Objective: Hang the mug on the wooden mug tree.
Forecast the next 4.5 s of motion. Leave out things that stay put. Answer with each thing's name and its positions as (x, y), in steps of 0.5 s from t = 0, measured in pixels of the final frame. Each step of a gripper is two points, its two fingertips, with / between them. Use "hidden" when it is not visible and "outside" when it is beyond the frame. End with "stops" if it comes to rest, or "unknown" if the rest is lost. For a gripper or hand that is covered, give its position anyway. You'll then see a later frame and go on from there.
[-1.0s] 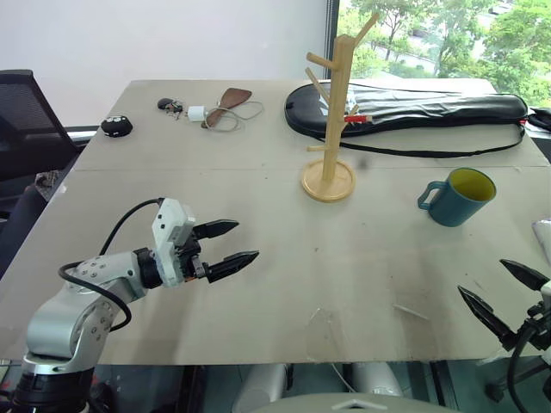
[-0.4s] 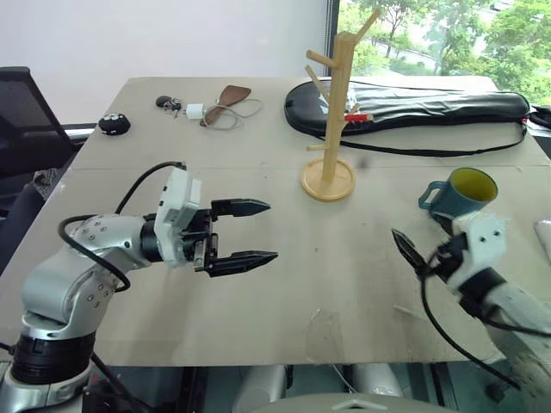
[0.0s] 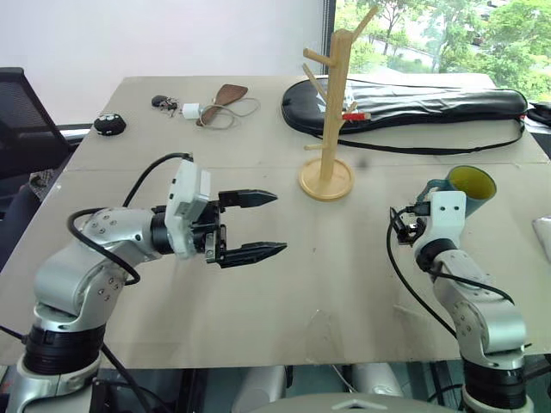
teal mug with yellow interior: (458, 194) (452, 192) (453, 191) (450, 191) (418, 149) (382, 122) (363, 112) (353, 120) (341, 137) (338, 142)
left gripper: (278, 198)/(288, 245) (280, 199)/(290, 245) (274, 203)/(286, 247) (271, 200)/(284, 244) (271, 196)/(285, 239) (268, 189)/(284, 234) (259, 192)/(278, 235) (258, 190)/(278, 234) (247, 184)/(272, 224) (232, 176)/(262, 213)
right gripper: (417, 205)/(456, 204) (417, 196)/(458, 197) (421, 189)/(461, 194) (425, 190)/(459, 196) (386, 162)/(422, 153) (353, 147)/(386, 130) (337, 142)/(367, 122) (327, 144)/(357, 123) (326, 155)/(354, 130) (340, 169)/(362, 139)

